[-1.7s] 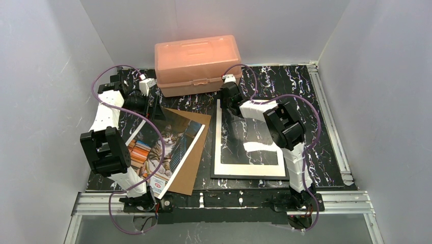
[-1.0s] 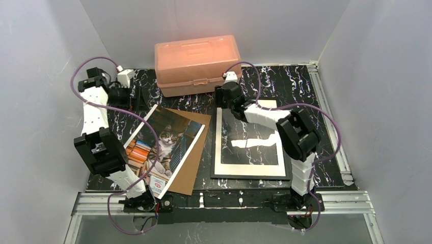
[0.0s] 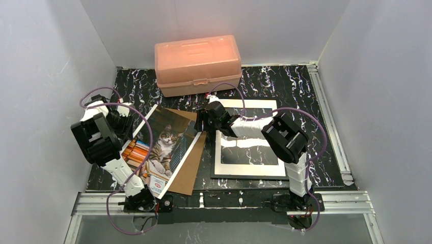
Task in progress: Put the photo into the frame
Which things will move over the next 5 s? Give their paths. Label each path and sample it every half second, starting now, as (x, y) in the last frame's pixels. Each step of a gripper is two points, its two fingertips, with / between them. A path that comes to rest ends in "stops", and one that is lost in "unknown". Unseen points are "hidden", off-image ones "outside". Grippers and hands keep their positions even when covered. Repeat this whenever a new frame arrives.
cat photo: (161, 149) (161, 149) (161, 149) (161, 148) (164, 121) (176, 103) (181, 104) (182, 103) (189, 114) (195, 110) (197, 101)
left gripper: (123, 140)/(130, 137) (123, 141)/(129, 137) (122, 141)/(128, 137) (131, 126)/(138, 124) (149, 129)/(163, 117) (162, 146)/(177, 135) (163, 137)/(175, 123) (159, 134)/(170, 119) (151, 135)/(155, 131) (148, 129)/(151, 126) (147, 124)/(151, 121)
right gripper: (196, 129)/(203, 132) (195, 126)/(202, 130) (194, 123)/(201, 128) (195, 123)/(198, 126) (180, 93)/(183, 97) (183, 83)/(186, 91) (177, 83)/(181, 93) (170, 84)/(183, 101) (225, 92)/(217, 106) (243, 90)/(250, 103) (242, 91)/(245, 102)

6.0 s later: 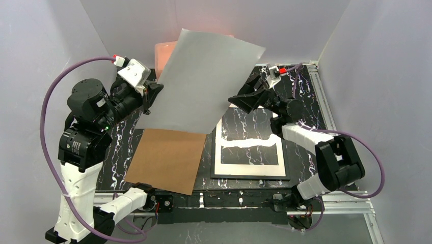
cat photo: (199, 82) (198, 82) (206, 72) (235, 129) (243, 135) (249, 138) (250, 133) (249, 132) (249, 128) (246, 124) (243, 125)
left gripper: (146, 113)/(149, 111) (147, 109)/(151, 107) (164, 117)/(177, 103) (169, 129)/(181, 110) (169, 131)/(182, 111) stops
right gripper: (236, 94)/(229, 100) (232, 97)/(234, 100) (235, 72)/(238, 75) (254, 108)/(256, 110) (266, 112)/(268, 113) (267, 113)/(269, 115) (263, 113)/(266, 115) (261, 114)/(264, 116) (262, 114)/(265, 116) stops

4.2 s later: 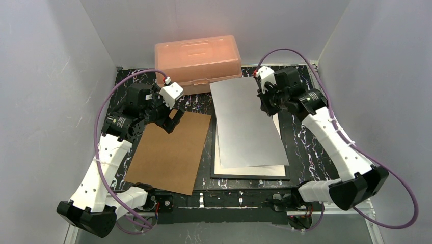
cat photo: (247, 123) (244, 124) (242, 125) (247, 133) (250, 131) (248, 131) (248, 132) (248, 131) (246, 128) (241, 121) (243, 128)
right gripper: (266, 114)/(269, 116) (265, 115)/(268, 117) (262, 115)/(265, 117) (265, 120)/(269, 122) (265, 121)/(268, 123) (267, 125)/(271, 127) (261, 121)/(264, 125) (259, 120)/(263, 123) (260, 118)/(263, 121) (259, 115)/(262, 118) (257, 118)/(260, 121)

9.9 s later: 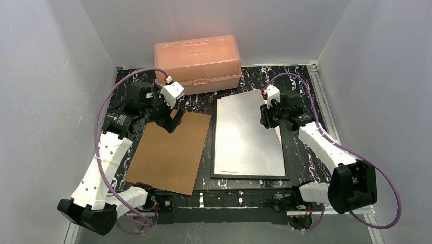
left gripper: (170, 133)/(184, 113) (170, 133)/(184, 113) (170, 133)/(184, 113) (170, 133)/(184, 113) (170, 133)/(184, 113) (170, 133)/(184, 113) (171, 132)/(184, 112) (162, 131)/(174, 116) (137, 133)/(146, 128) (128, 135)/(135, 134) (132, 137)/(138, 136)
right gripper: (261, 123)/(267, 128) (261, 122)/(266, 127) (259, 122)/(265, 126) (258, 123)/(265, 126) (261, 129)/(273, 125) (265, 126)/(275, 124) (267, 133)/(274, 133) (256, 149)/(263, 150) (213, 144)/(223, 145) (191, 142)/(202, 143) (185, 144)/(198, 146)

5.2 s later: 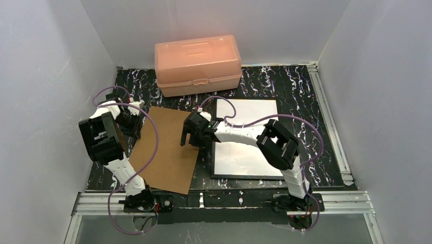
left gripper: (134, 137)/(140, 137) (133, 135)/(139, 134) (140, 130)/(145, 130) (140, 130)/(145, 130) (143, 132)/(148, 132) (145, 135)/(150, 135) (134, 136)/(141, 135) (136, 140)/(142, 140) (140, 140)/(146, 140) stops
right gripper: (182, 145)/(196, 147) (182, 140)/(196, 143) (186, 140)/(202, 144) (186, 140)/(202, 144) (176, 131)/(191, 138) (168, 122)/(182, 131) (182, 138)/(197, 141) (191, 148)/(205, 149) (188, 146)/(202, 147) (189, 142)/(204, 145) (189, 140)/(204, 144)

